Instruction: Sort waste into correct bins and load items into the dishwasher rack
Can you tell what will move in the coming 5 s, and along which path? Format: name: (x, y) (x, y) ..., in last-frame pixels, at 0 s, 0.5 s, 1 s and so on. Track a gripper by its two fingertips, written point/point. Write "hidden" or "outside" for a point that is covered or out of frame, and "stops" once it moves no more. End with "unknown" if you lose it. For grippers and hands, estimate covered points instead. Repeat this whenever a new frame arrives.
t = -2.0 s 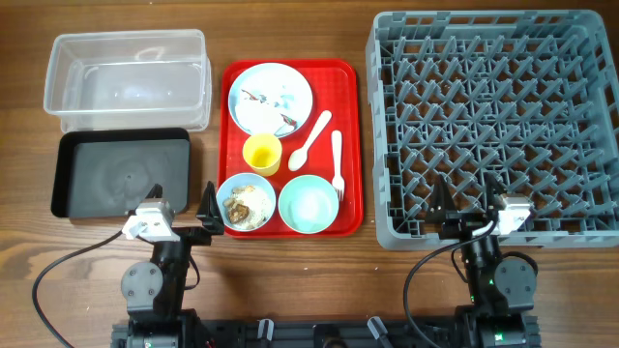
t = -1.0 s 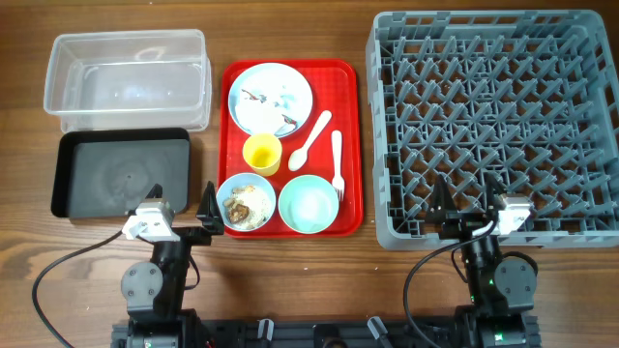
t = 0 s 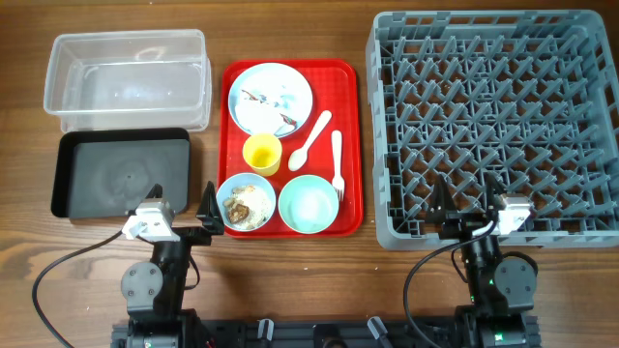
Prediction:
red wrapper: (270, 107) (270, 107) (270, 107) (270, 107) (270, 107) (270, 107) (270, 107) (270, 107) (271, 104) (260, 72) (190, 75)
small white tissue: (274, 94) (274, 94) (274, 94) (274, 94) (274, 94) (274, 94) hidden hidden (290, 88) stops
robot's left gripper: (161, 185)/(210, 183) (159, 182)/(208, 181) (153, 178)/(204, 177) (137, 135)/(192, 128) (182, 58)/(237, 52) (236, 52)/(285, 51) (251, 87)/(294, 84) (254, 108)/(289, 104) (271, 105)/(271, 105) (259, 57)/(259, 57) (150, 40)/(153, 39)
robot's right gripper: (440, 176)/(487, 176) (442, 174)/(490, 173) (444, 172)/(496, 168) (446, 145)/(504, 136) (429, 113)/(484, 103) (412, 116)/(461, 110) (411, 117)/(459, 112) (411, 117)/(459, 112) (410, 121)/(457, 116) stops

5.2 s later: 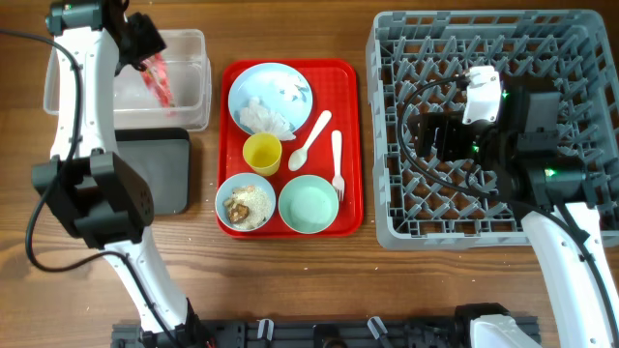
red wrapper: (157, 80) (174, 83) stops
large crumpled white napkin: (266, 120) (266, 120) (264, 120) (263, 119) (251, 117) (199, 108) (147, 98) (127, 95) stops
robot's left gripper: (122, 65)/(161, 46) (173, 65)/(215, 51) (238, 105)/(275, 102) (252, 114)/(263, 114) (233, 85)/(233, 85) (115, 71)/(156, 52) (200, 35)/(246, 31) (270, 71)/(301, 78) (288, 91)/(294, 92) (268, 87)/(268, 87) (142, 74)/(165, 65)

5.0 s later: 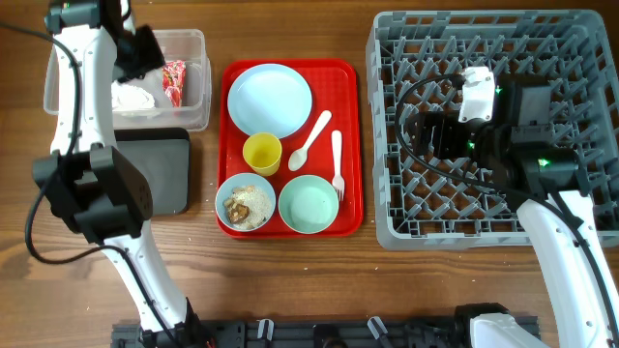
mint green bowl: (309, 204) (309, 204) (309, 204) (309, 204) (309, 204) (307, 198) (305, 189) stops
robot's left gripper: (142, 74)/(165, 65) (146, 94)/(186, 77) (198, 117)/(242, 109) (276, 176)/(306, 172) (270, 189)/(294, 182) (265, 192)/(286, 185) (271, 195)/(279, 192) (278, 194)/(285, 192) (272, 182)/(282, 178) (260, 185)/(270, 179) (261, 185)/(276, 176)

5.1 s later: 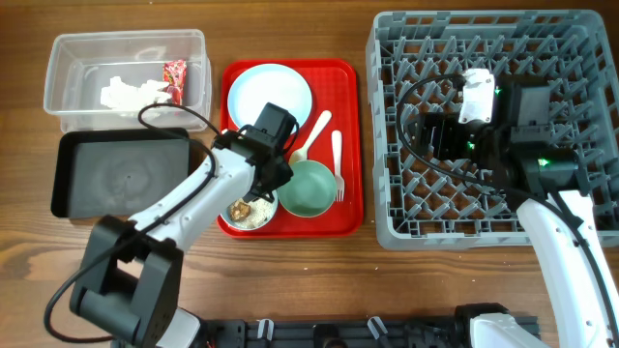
light blue bowl: (248, 201) (247, 202) (259, 194) (196, 181) (143, 166) (130, 147) (124, 136) (133, 139) (203, 168) (249, 190) (255, 197)
rice and food scraps: (249, 206) (248, 206) (260, 197) (194, 185) (140, 175) (136, 176) stops
mint green bowl: (307, 189) (309, 189) (318, 188) stops
robot's left gripper: (261, 186)/(276, 178) (268, 186)/(268, 185) (283, 179)/(283, 178) (202, 160)/(202, 160) (143, 149)/(143, 149) (110, 130)/(110, 130) (105, 129)/(105, 129) (117, 125)/(117, 125) (225, 145)/(225, 145) (288, 196)/(289, 196) (272, 192)/(294, 190)

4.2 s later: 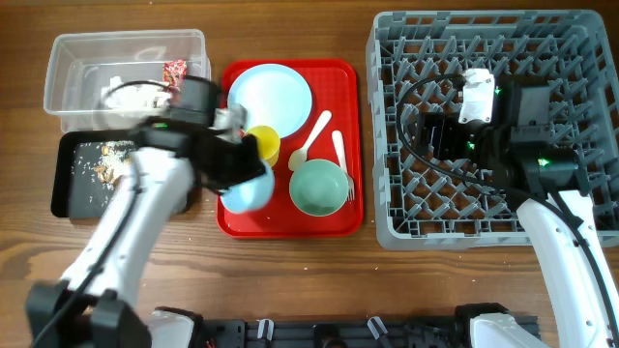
light blue bowl: (246, 187) (251, 193) (257, 199) (260, 203) stops
yellow cup: (261, 147) (261, 147) (261, 147) (261, 147) (261, 139) (267, 114) (285, 106) (306, 111) (315, 114) (313, 111) (373, 114)
robot's left gripper: (266, 172)/(266, 172) (279, 198)/(293, 196) (266, 167)/(300, 163) (229, 136)/(260, 128) (247, 143)/(248, 143) (257, 124)/(257, 123) (276, 110)/(276, 110) (312, 127)/(312, 127) (313, 122)/(313, 122) (312, 122)/(312, 118) (275, 107)/(278, 100)
robot's right gripper: (407, 124)/(454, 122) (407, 124)/(454, 122) (407, 124)/(454, 122) (407, 125)/(454, 123) (407, 124)/(454, 123) (376, 115)/(408, 104) (334, 127)/(338, 103) (314, 128)/(317, 105) (314, 126)/(318, 107) (314, 120)/(318, 108) (374, 118)/(388, 121)

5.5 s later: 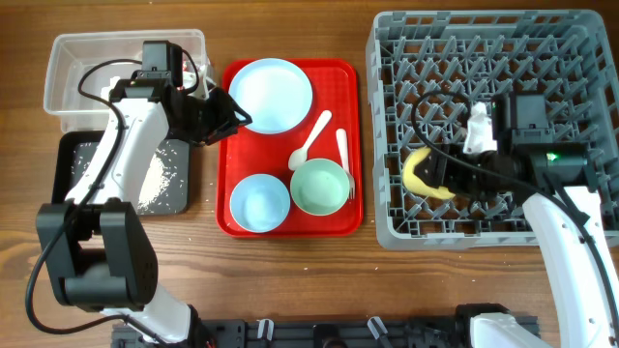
yellow cup: (428, 174) (435, 194) (421, 204) (414, 209) (407, 212) stops
mint green bowl: (320, 187) (320, 187) (320, 187) (320, 187) (320, 187) (320, 187) (320, 187) (317, 181) (318, 166) (355, 116) (397, 27)
robot's left gripper: (239, 128)/(251, 120) (236, 129)/(248, 121) (234, 131)/(249, 122) (234, 132)/(249, 122) (233, 133)/(250, 121) (226, 133)/(245, 120) (176, 120)/(212, 98) stops
robot's right gripper: (420, 171)/(447, 180) (428, 194)/(458, 202) (408, 199)/(438, 204) (403, 181)/(439, 188) (380, 118)/(412, 123) (331, 139)/(357, 138) (330, 175)/(351, 172) (344, 177)/(345, 177) (346, 168)/(346, 168) (388, 120)/(389, 120) (445, 31)/(446, 31)

